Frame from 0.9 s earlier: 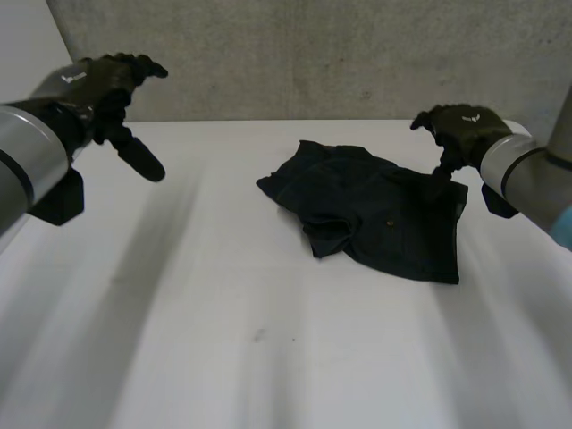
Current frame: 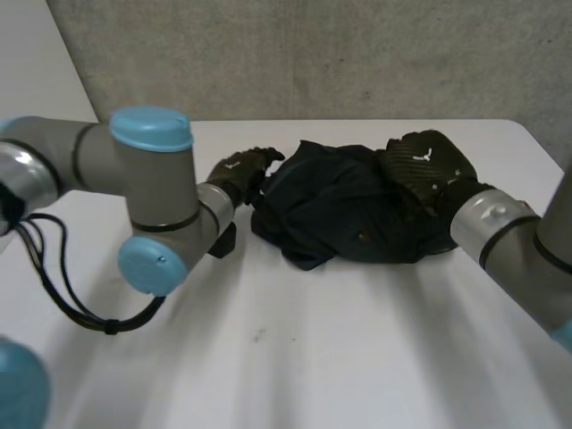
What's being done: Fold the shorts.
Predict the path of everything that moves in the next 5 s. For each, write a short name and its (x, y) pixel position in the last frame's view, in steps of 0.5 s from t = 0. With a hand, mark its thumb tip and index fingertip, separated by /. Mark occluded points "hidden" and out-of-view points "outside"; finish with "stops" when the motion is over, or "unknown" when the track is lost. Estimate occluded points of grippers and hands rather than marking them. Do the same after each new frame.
dark navy shorts: (353, 206) (333, 207) (255, 197) (265, 241) (275, 286) (275, 299) (241, 57) (248, 92) (265, 196) (268, 222) (270, 249)
left robot hand: (259, 201)/(282, 158) (241, 204)/(248, 188) (147, 134)/(164, 103) (166, 192)/(183, 161) (185, 249)/(202, 218) (198, 259)/(214, 228) outside outside (172, 250)/(177, 223) (174, 280)/(182, 253) (163, 289)/(175, 264)
right robot hand: (398, 201)/(379, 159) (413, 183)/(395, 152) (440, 143)/(424, 112) (404, 194)/(388, 154) (369, 246)/(351, 197) (344, 248)/(333, 225) outside outside (362, 266)/(352, 243) (364, 268)/(354, 245) (373, 294)/(359, 272)

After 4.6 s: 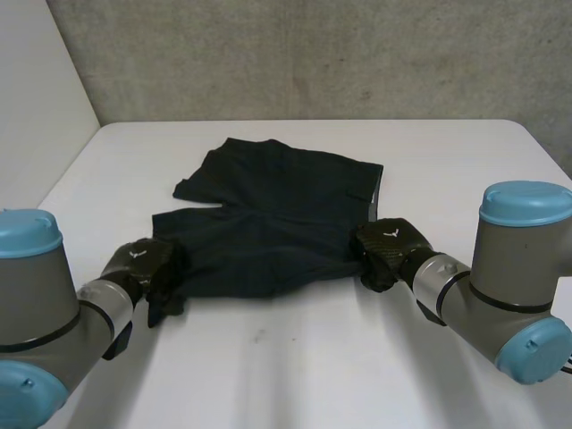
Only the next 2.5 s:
dark navy shorts: (268, 223) (270, 256) (272, 288) (313, 257) (311, 251) (307, 250)
left robot hand: (174, 288)/(183, 261) (160, 289)/(173, 264) (146, 290)/(163, 267) (235, 196)/(248, 165) (239, 193)/(263, 132) (218, 255)/(230, 176)
right robot hand: (365, 268)/(354, 246) (376, 301)/(360, 278) (387, 333)/(367, 311) (414, 244)/(403, 216) (431, 246)/(414, 182) (412, 289)/(400, 246)

